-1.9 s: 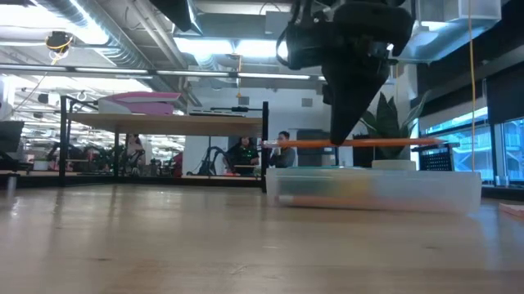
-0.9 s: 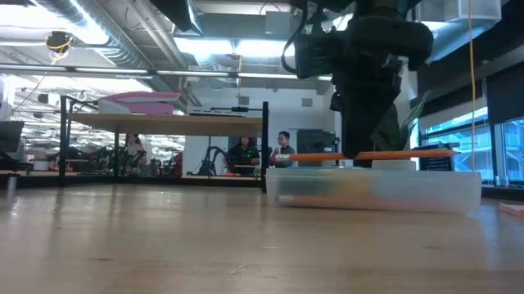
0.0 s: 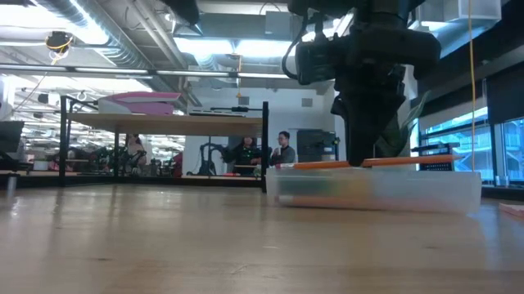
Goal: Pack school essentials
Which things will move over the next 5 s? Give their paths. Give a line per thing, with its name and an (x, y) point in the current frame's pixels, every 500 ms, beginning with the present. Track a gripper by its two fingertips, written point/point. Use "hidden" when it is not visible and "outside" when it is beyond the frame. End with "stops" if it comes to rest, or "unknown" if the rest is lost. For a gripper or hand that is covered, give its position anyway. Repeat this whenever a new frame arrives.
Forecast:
orange pencil: (368, 163) (368, 163) (370, 192) (370, 201) stops
robot's left gripper: (193, 24)/outside (211, 19)/outside (210, 19)/outside (210, 19)/outside (210, 19)/outside (231, 13)/outside (266, 19)/outside (282, 17)/outside (284, 25)/outside stops
robot's right gripper: (354, 165)/(353, 165) (354, 165)/(353, 165) (360, 166)/(357, 167) (386, 146)/(375, 153) (444, 78)/(430, 89) (491, 24)/(482, 40) outside outside outside outside outside

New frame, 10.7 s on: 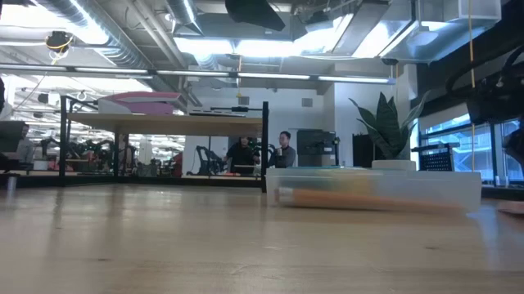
flat pink notepad: (522, 208) (522, 171) (510, 137) (448, 130) (414, 158) (411, 171) (411, 174) (411, 178) (411, 183) stops
robot's right gripper: outside outside outside/(509, 142) (450, 125)/(425, 136) (420, 161)/(391, 157) (425, 179)/(393, 173) (420, 178)/(389, 173) (424, 170)/(390, 171) (477, 81)/(421, 126) outside outside

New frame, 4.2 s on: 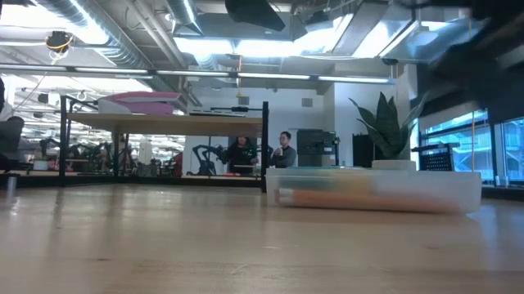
robot's left gripper: (283, 28)/outside (283, 28)/outside (283, 28)/outside (283, 28)/outside (280, 13)/outside outside stops
robot's right gripper: outside/(475, 113) outside outside outside outside outside outside outside outside outside outside

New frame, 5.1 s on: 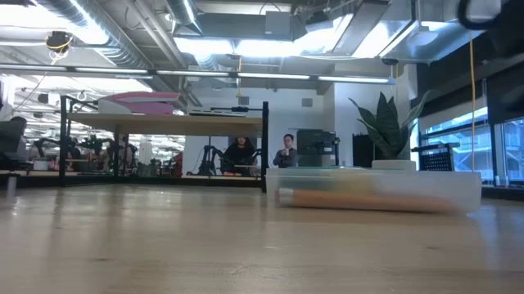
dark purple pen: hidden hidden (414, 102) (393, 146) (392, 170) (393, 179) (394, 188) (395, 194) stops
robot's left gripper: outside outside outside outside (271, 0)/outside (271, 1)/outside (271, 1)/outside outside (271, 0)/outside (269, 7)/outside (270, 12)/outside
robot's right gripper: outside outside/(521, 126) (397, 99)/(394, 103) (377, 145)/(375, 147) (382, 178)/(378, 179) (380, 178)/(376, 179) (384, 176)/(375, 179) (387, 145)/(384, 148) (389, 91)/(389, 92) (407, 84)/(407, 85) (396, 109)/(395, 113)

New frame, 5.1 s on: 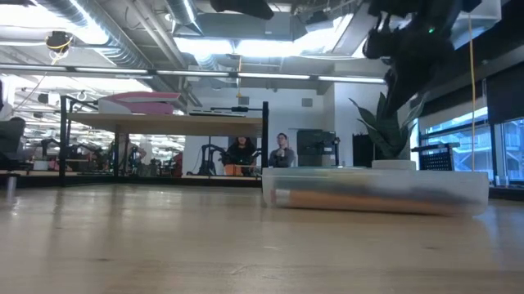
robot's left gripper: (271, 15)/outside (265, 35)/outside (238, 78)/(269, 41) (240, 109)/(279, 67) (240, 111)/(280, 70) (244, 109)/(284, 67) (247, 140)/(283, 114) (260, 169)/(290, 153) (261, 180)/(288, 168) (261, 185)/(289, 172) (261, 185)/(288, 173)
robot's right gripper: (390, 113)/(386, 116) (389, 131)/(396, 135) (402, 134)/(413, 138) (397, 133)/(408, 138) (392, 132)/(403, 137) (389, 131)/(399, 136) (398, 133)/(408, 137) (403, 134)/(413, 138) (405, 136)/(414, 140) (421, 162)/(431, 164) (398, 163)/(408, 167)

